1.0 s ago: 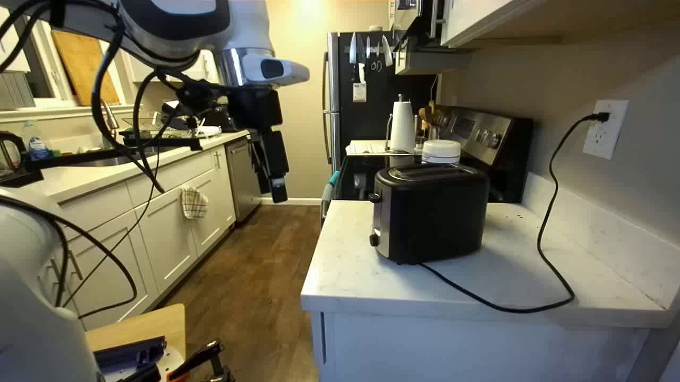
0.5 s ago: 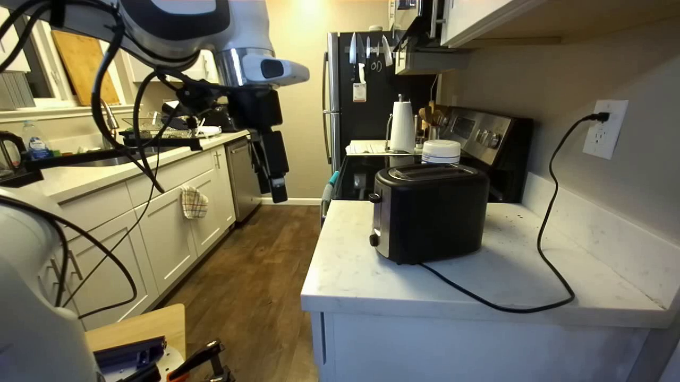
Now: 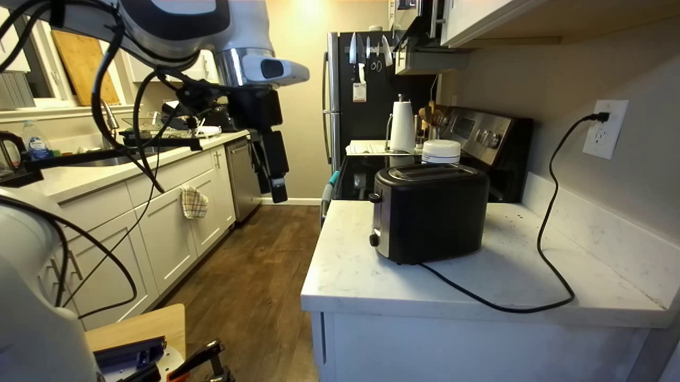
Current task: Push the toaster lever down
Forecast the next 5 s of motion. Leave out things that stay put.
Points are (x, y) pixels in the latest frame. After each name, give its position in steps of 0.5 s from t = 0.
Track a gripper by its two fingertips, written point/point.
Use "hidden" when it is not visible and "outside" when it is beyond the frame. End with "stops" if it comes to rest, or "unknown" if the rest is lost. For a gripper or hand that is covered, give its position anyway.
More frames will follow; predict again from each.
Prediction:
gripper: (281, 202)/(269, 194) (281, 202)/(269, 194) (281, 202)/(269, 194) (283, 200)/(271, 192) (298, 178)/(289, 171) (307, 169)/(301, 166) (330, 163)/(330, 163) (348, 176)/(348, 176) (367, 187)/(367, 187) stops

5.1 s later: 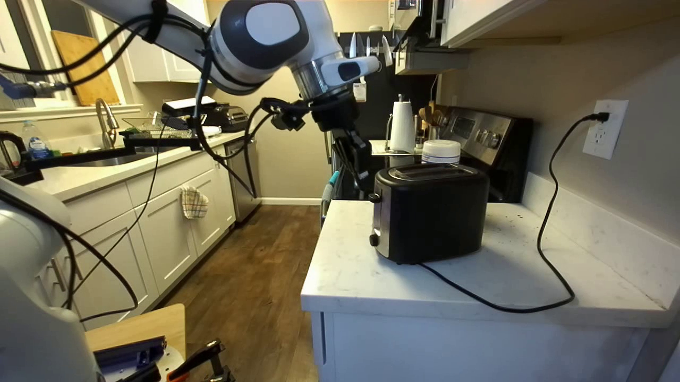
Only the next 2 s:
gripper: (367, 190)/(367, 190) (373, 192)/(373, 192) (383, 192)/(382, 192) (384, 188)/(384, 188) (377, 190)/(377, 190)

